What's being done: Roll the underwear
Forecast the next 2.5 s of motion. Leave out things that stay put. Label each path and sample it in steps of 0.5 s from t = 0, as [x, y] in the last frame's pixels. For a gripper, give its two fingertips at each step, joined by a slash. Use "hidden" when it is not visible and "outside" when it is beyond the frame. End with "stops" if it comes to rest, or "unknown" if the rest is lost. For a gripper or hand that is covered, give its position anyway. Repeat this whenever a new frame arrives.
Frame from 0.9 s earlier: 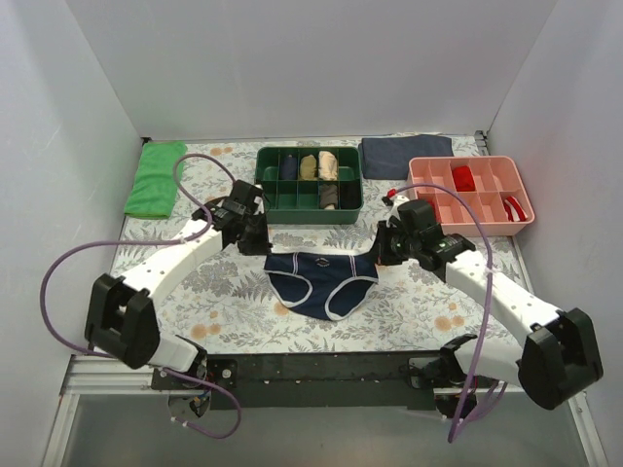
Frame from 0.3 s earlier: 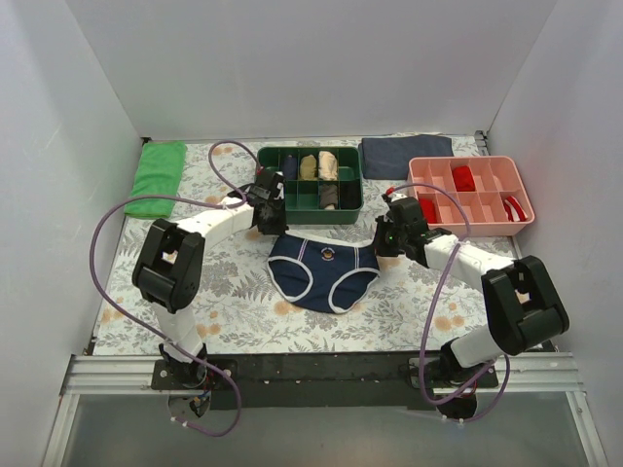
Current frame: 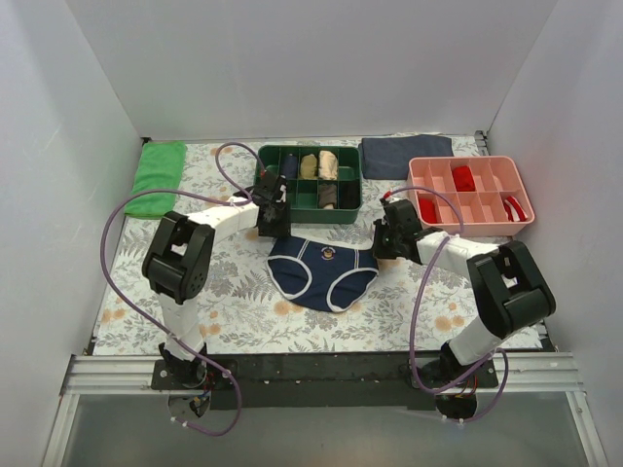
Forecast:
robot's left gripper: [274, 235]/[286, 234] [267, 220]/[296, 218] [289, 274]/[314, 271] [288, 288]/[311, 283] [285, 298]/[309, 293] [280, 302]/[305, 297]
robot's right gripper: [371, 252]/[372, 252] [363, 232]/[378, 233] [362, 262]/[362, 262] [368, 279]/[368, 279] [354, 283]/[354, 283] [345, 305]/[345, 305]

